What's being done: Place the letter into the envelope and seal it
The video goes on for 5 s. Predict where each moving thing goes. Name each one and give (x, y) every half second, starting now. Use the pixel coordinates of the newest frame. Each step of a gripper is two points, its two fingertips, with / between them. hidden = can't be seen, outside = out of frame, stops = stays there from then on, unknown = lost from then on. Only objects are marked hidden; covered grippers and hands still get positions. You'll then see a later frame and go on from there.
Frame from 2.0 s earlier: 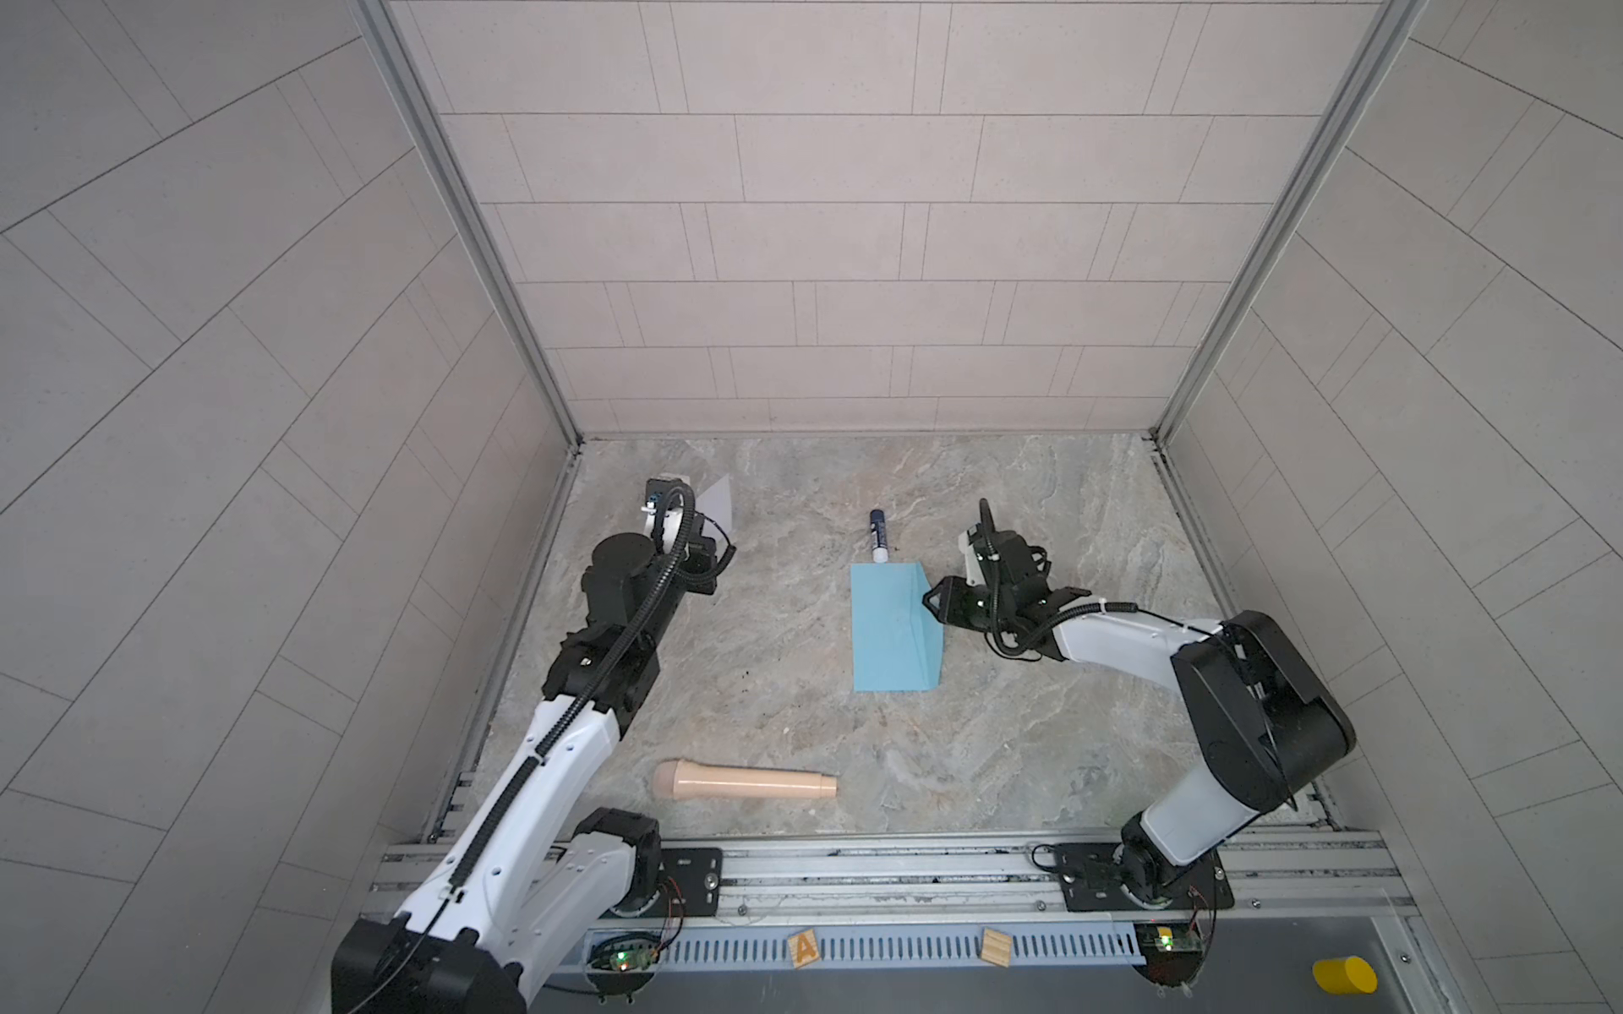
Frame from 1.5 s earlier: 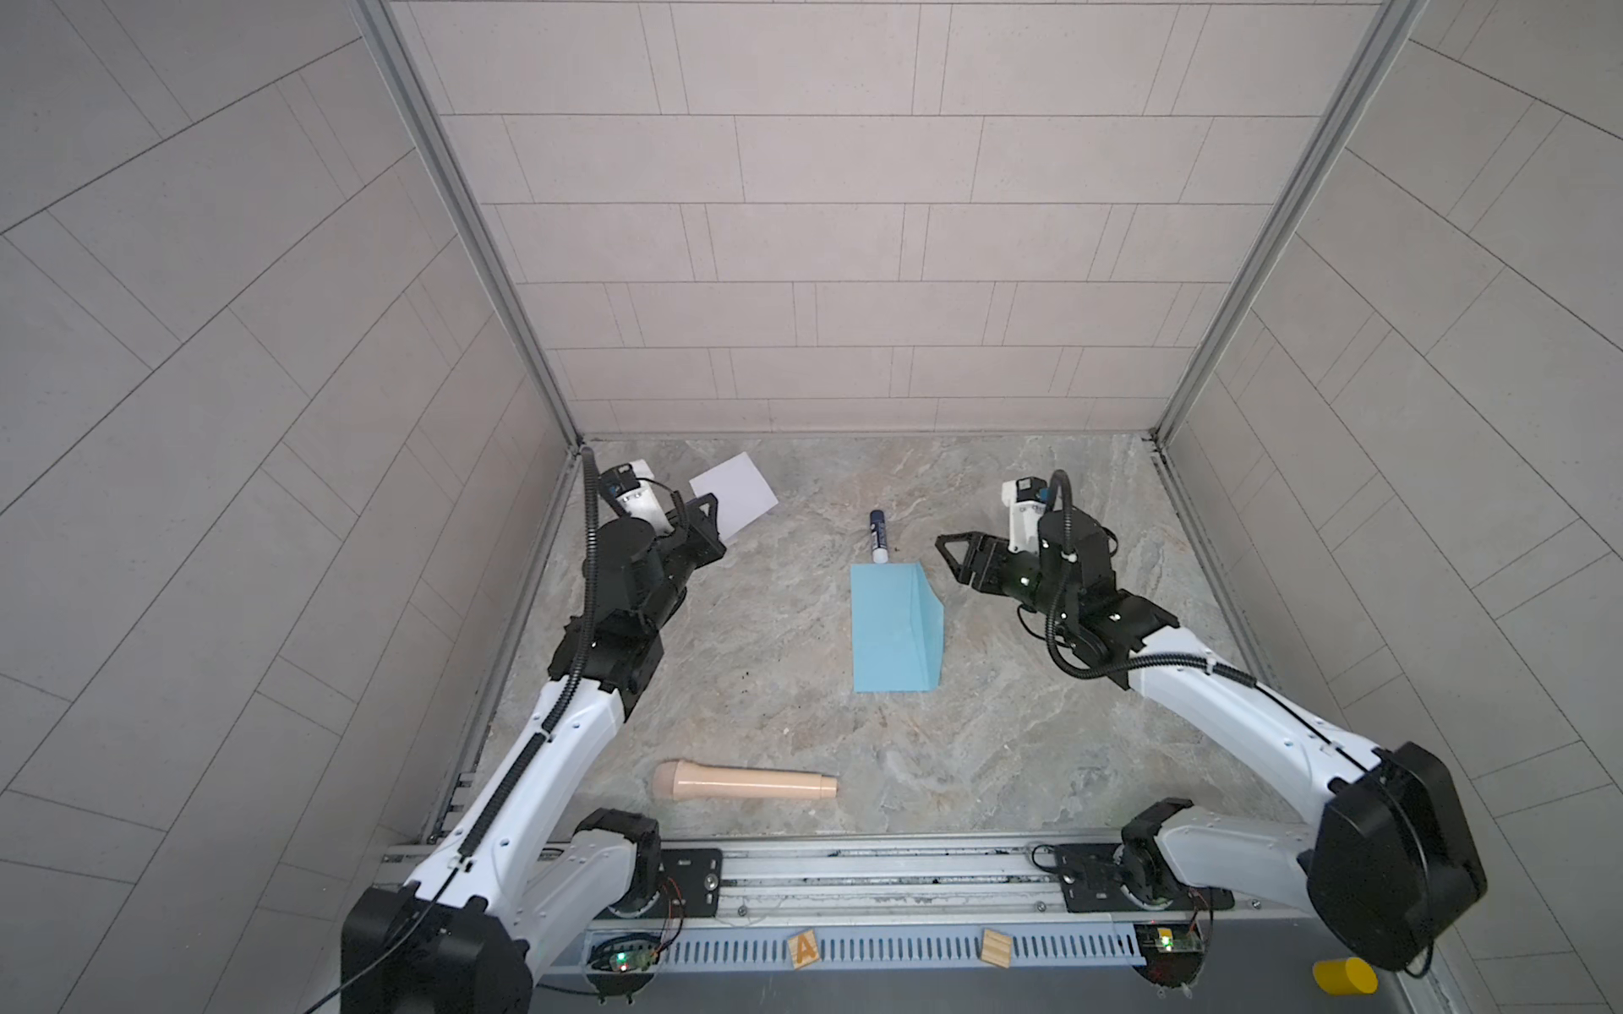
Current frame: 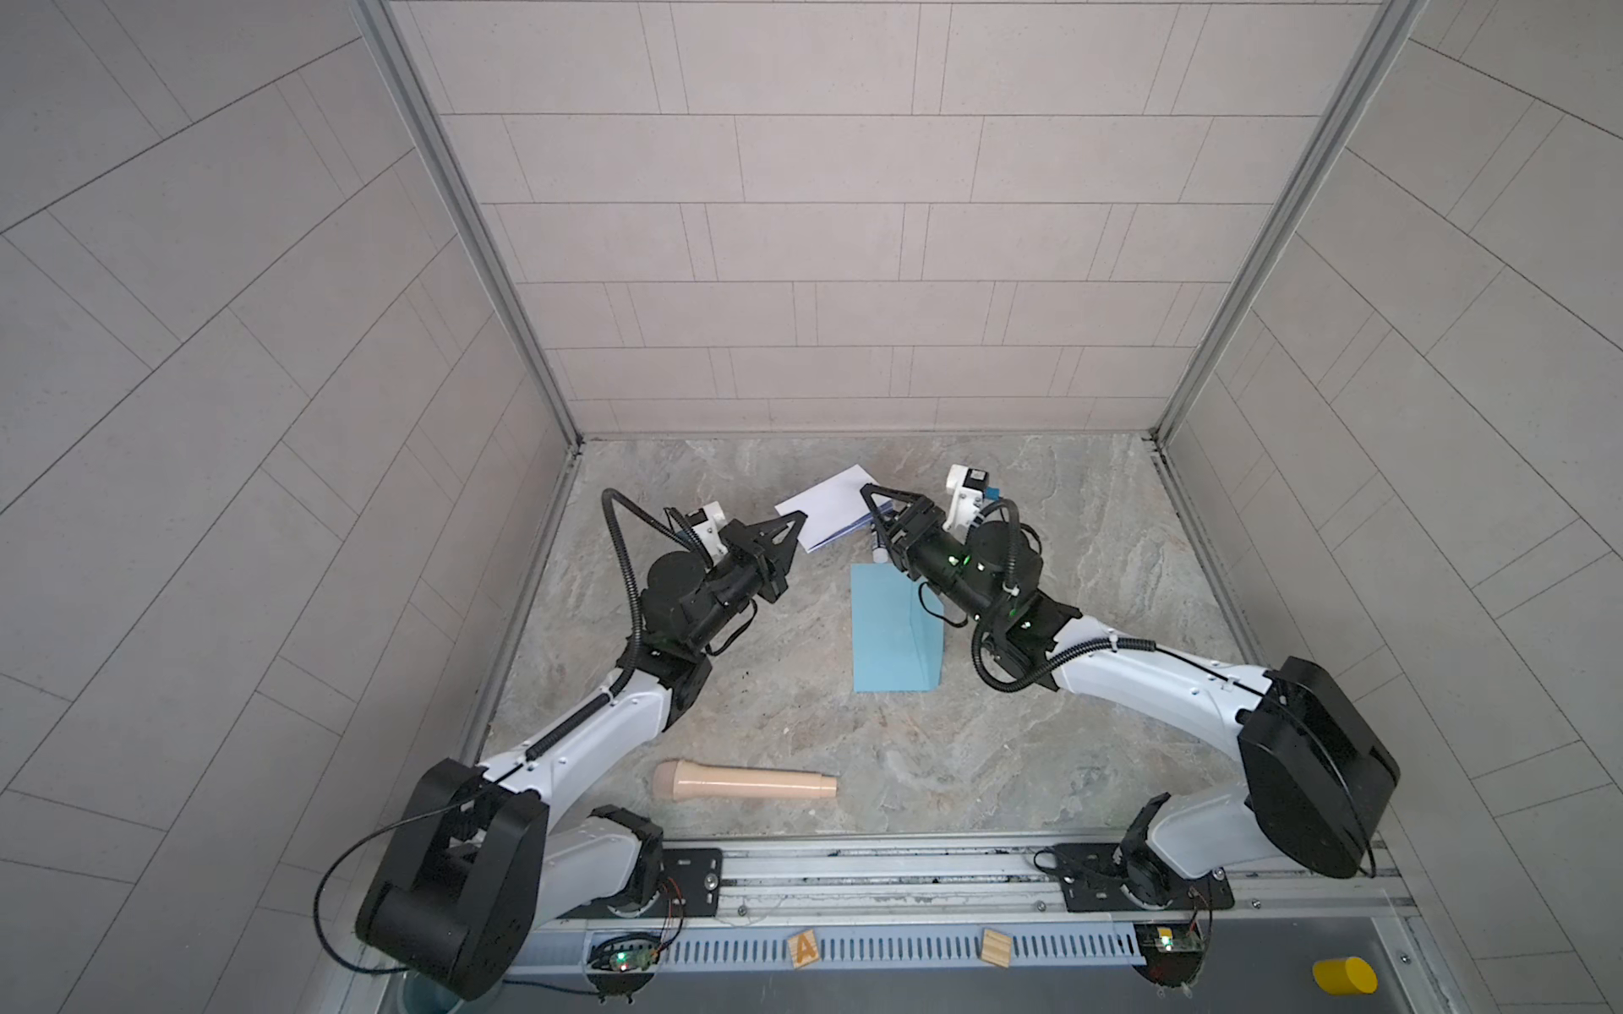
white folded letter: (829, 507) (834, 509) (903, 498) (946, 548) (946, 575) (943, 581) (941, 592) (939, 598) (936, 603) (934, 611) (931, 619)
left gripper: (801, 512)/(806, 517) (798, 518)/(804, 523) (792, 536)/(814, 539) (834, 588)/(855, 601) (857, 598)/(872, 613) (865, 608)/(877, 624) (860, 624)/(871, 637) (857, 637)/(865, 648) stops
right gripper: (862, 487)/(872, 510) (866, 498)/(871, 505) (923, 477)/(928, 485) (959, 520)/(961, 527) (954, 545)/(956, 553) (951, 553)/(954, 560) (951, 562)/(954, 569) (953, 567)/(956, 575) (954, 574)/(956, 582) (950, 583)/(953, 591) (947, 591)/(949, 599)

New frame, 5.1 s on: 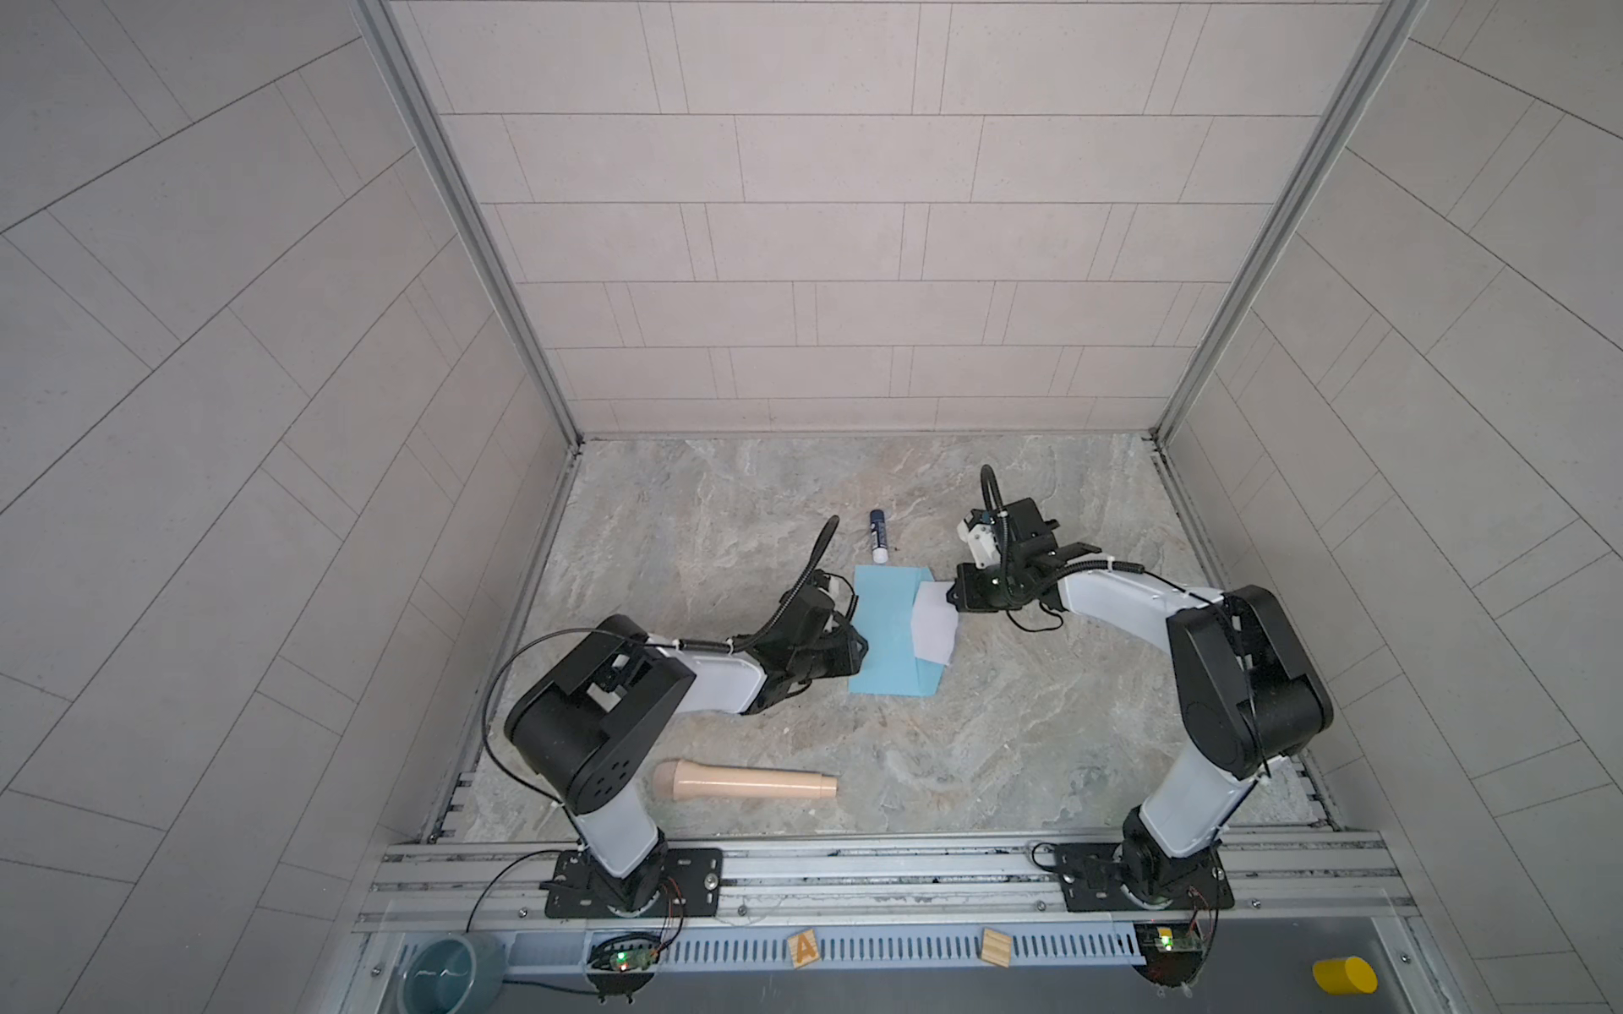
left gripper: (862, 639)/(867, 646) (864, 637)/(869, 645) (865, 636)/(870, 644) (867, 636)/(872, 644) (865, 636)/(871, 645) (865, 628)/(874, 638) (874, 614)/(884, 626) stops
right gripper: (946, 593)/(948, 601) (942, 596)/(944, 604) (936, 598)/(939, 605) (928, 597)/(930, 604) (922, 597)/(926, 606) (922, 585)/(928, 596) (926, 589)/(934, 602) (924, 602)/(932, 614) (920, 608)/(927, 619) stops

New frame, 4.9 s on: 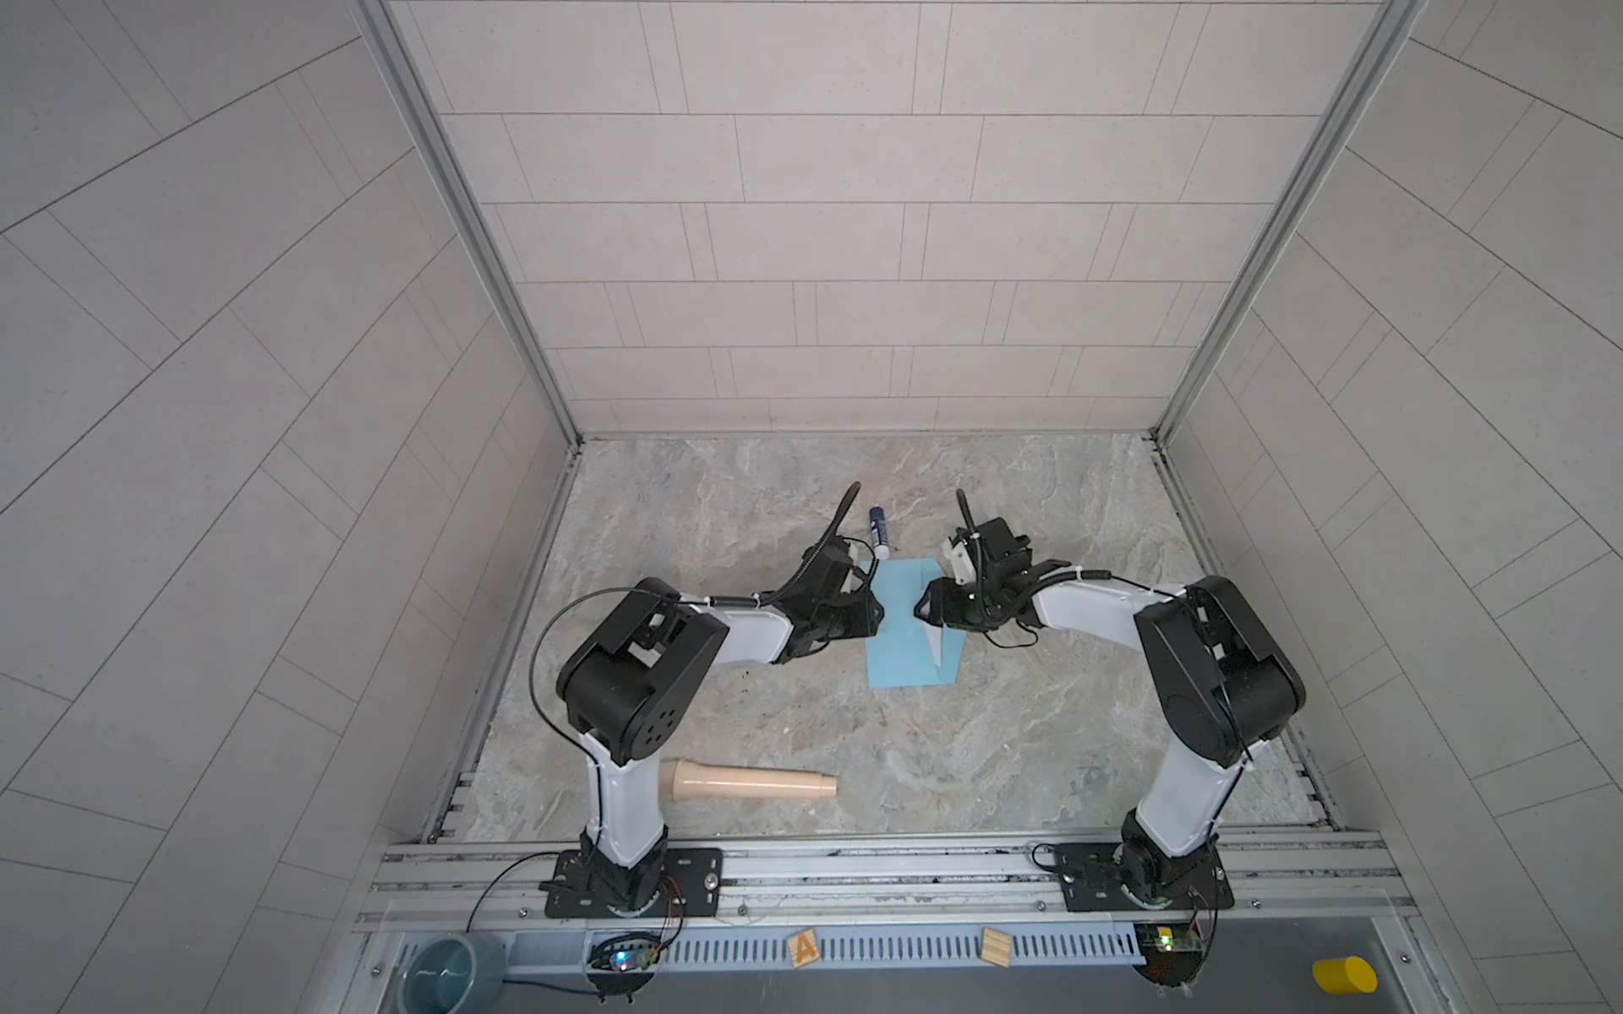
left gripper: (877, 606)/(885, 613) (878, 606)/(885, 613) (880, 606)/(885, 613) (878, 599)/(885, 609) (873, 610)/(880, 620) (877, 616)/(885, 623) (880, 617)/(888, 625) (882, 619)/(890, 626) (873, 613)/(882, 620) (845, 595)/(859, 600) (816, 578)/(835, 581)
right gripper: (913, 608)/(921, 619) (906, 607)/(914, 617) (900, 606)/(908, 616) (910, 592)/(917, 602) (910, 607)/(918, 617) (906, 615)/(913, 626) (901, 617)/(908, 628) (898, 619)/(905, 629) (905, 607)/(913, 619) (925, 572)/(935, 591) (945, 537)/(958, 563)

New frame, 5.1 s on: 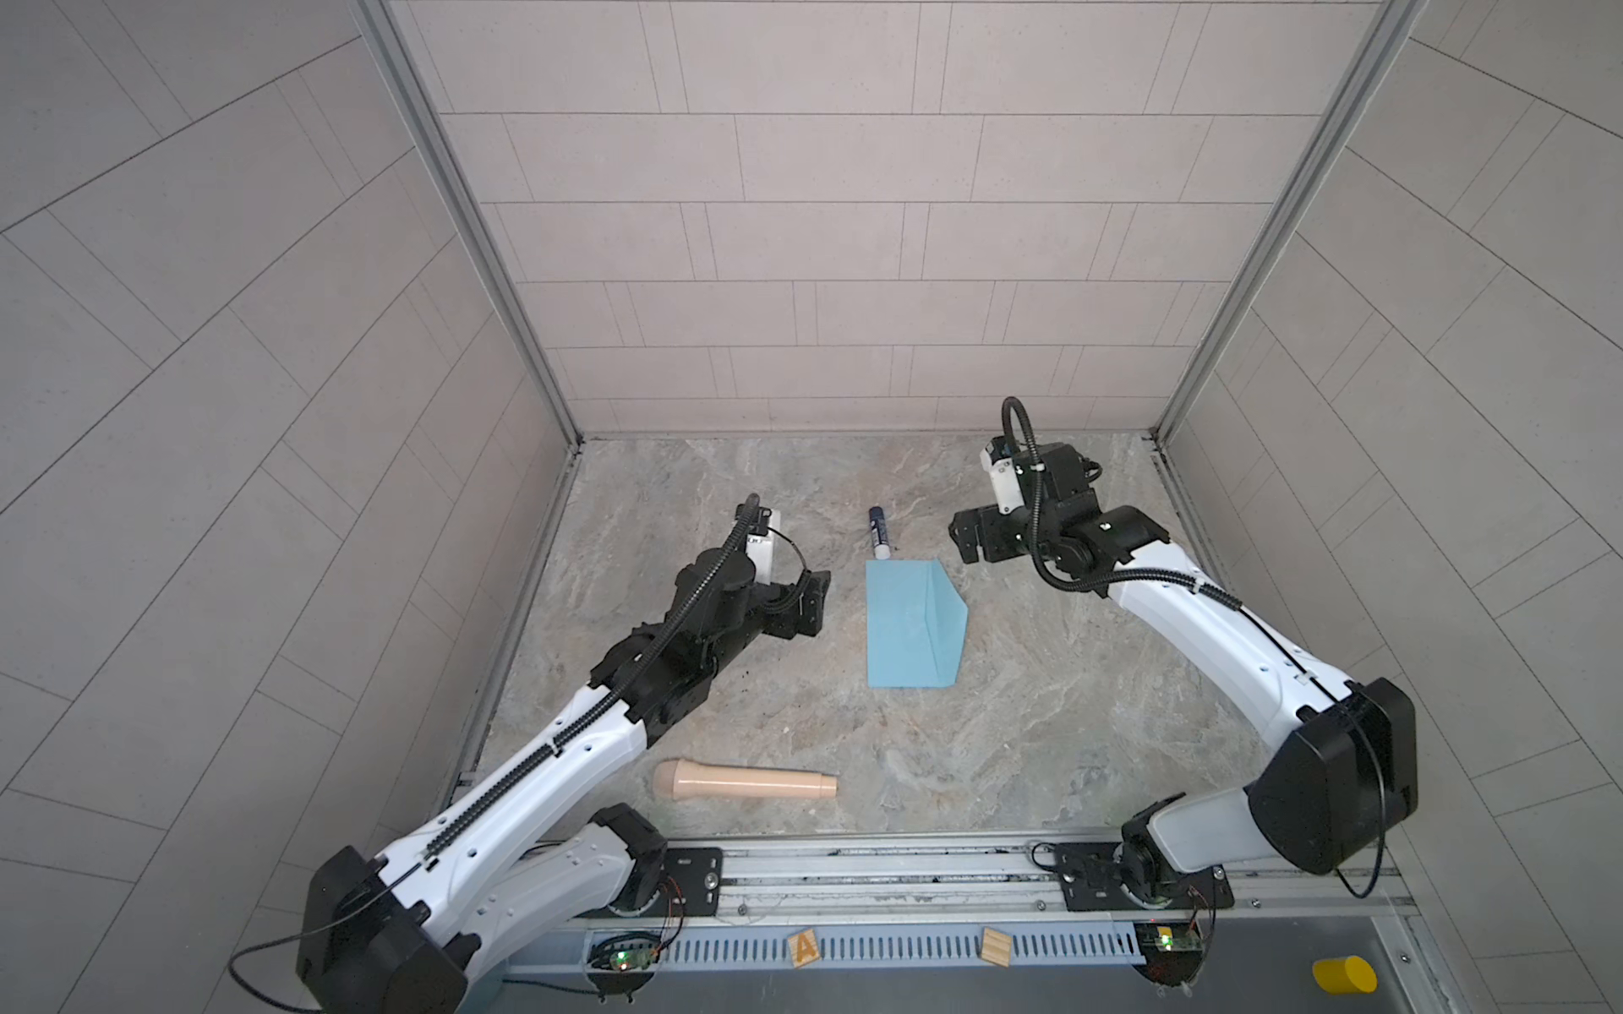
blue and white glue stick: (877, 532) (877, 532) (877, 532) (877, 532) (880, 532) (880, 526) (884, 514) (904, 483) (898, 489) (873, 520) (861, 531)
blue glue stick cap: (875, 515) hidden hidden hidden hidden hidden hidden (908, 451) (900, 459) (875, 488) (862, 498)
left gripper: (809, 573)/(829, 575) (803, 579)/(822, 581) (797, 585)/(816, 587) (791, 591)/(809, 593) (791, 593)/(809, 595) (791, 593)/(810, 596) (792, 588)/(817, 592) (796, 561)/(846, 576) (831, 551)/(876, 569) (847, 546)/(882, 564) (854, 547)/(876, 563)
right gripper: (951, 527)/(964, 555) (921, 528)/(937, 548) (892, 529)/(910, 540) (862, 530)/(882, 532) (867, 532)/(885, 532) (867, 526)/(885, 526) (871, 512)/(889, 515) (891, 472)/(907, 489) (885, 472)/(898, 492) (862, 502)/(875, 517) (849, 518)/(864, 526)

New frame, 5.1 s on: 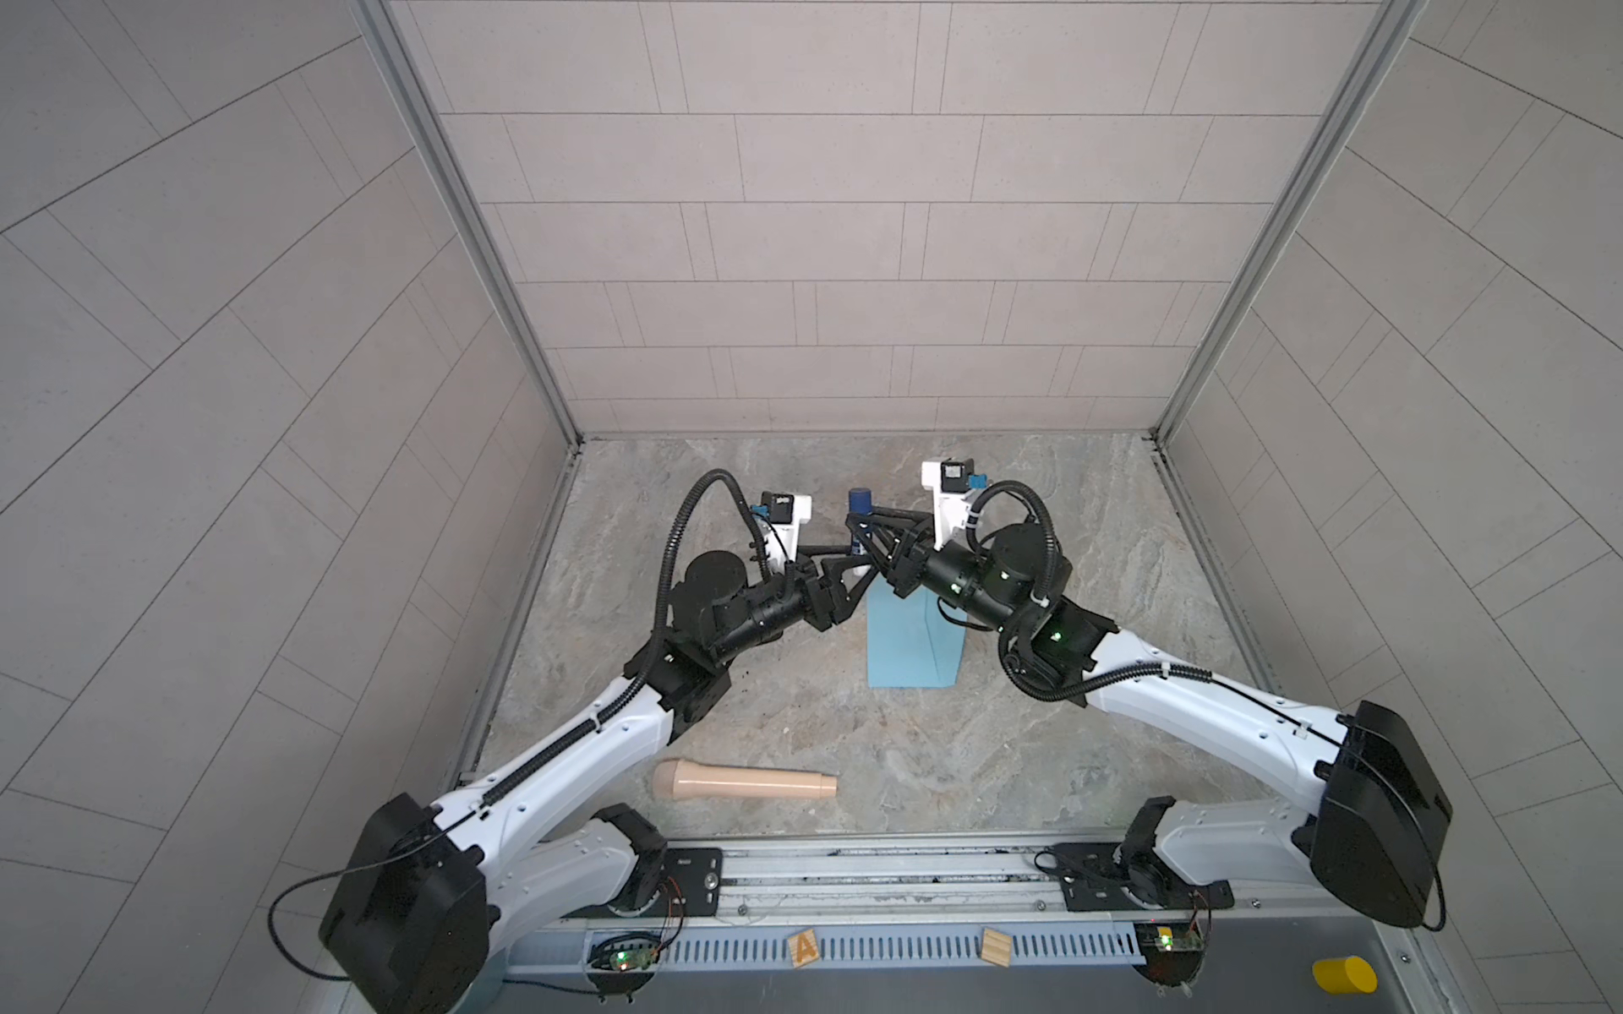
blue and white glue stick: (860, 532) (850, 545) (840, 557) (835, 581) (840, 602) stops
blue glue stick cap: (860, 499) (851, 513) (843, 526) (852, 558) (861, 582) stops
left gripper: (855, 548)/(875, 563) (847, 559)/(868, 571) (840, 570)/(860, 580) (825, 587)/(849, 604) (827, 602)/(851, 620) (830, 606)/(856, 623) stops
right gripper: (847, 520)/(862, 527) (856, 522)/(883, 553) (864, 525)/(904, 579) (870, 553)/(914, 583) (860, 595)/(888, 572) stops

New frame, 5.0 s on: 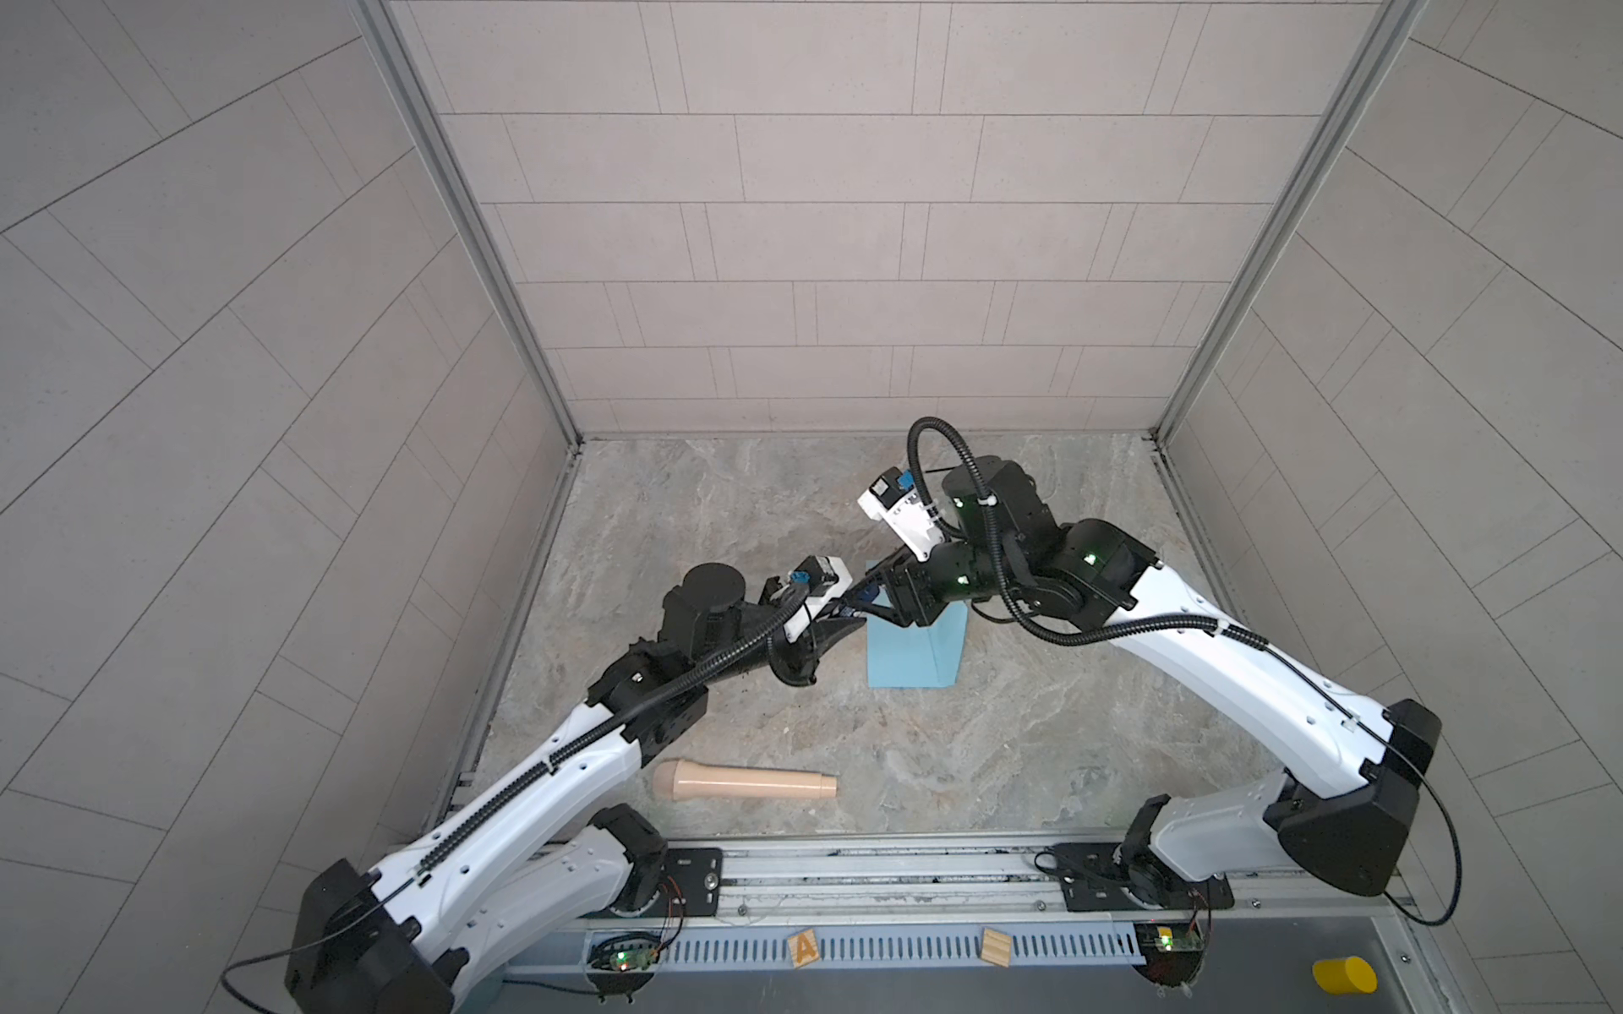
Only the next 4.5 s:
blue glue stick cap: (870, 591) (865, 601) (867, 601) (867, 603) (873, 602) (882, 598) (913, 555) hidden hidden hidden
right gripper: (849, 601)/(877, 575) (875, 601)/(888, 581) (857, 619)/(870, 591) (857, 617)/(861, 598) (862, 613)/(861, 599) (870, 608)/(867, 596) (903, 563)/(898, 550) (954, 542)/(948, 533) (962, 525)/(955, 520) (965, 530)/(956, 523)

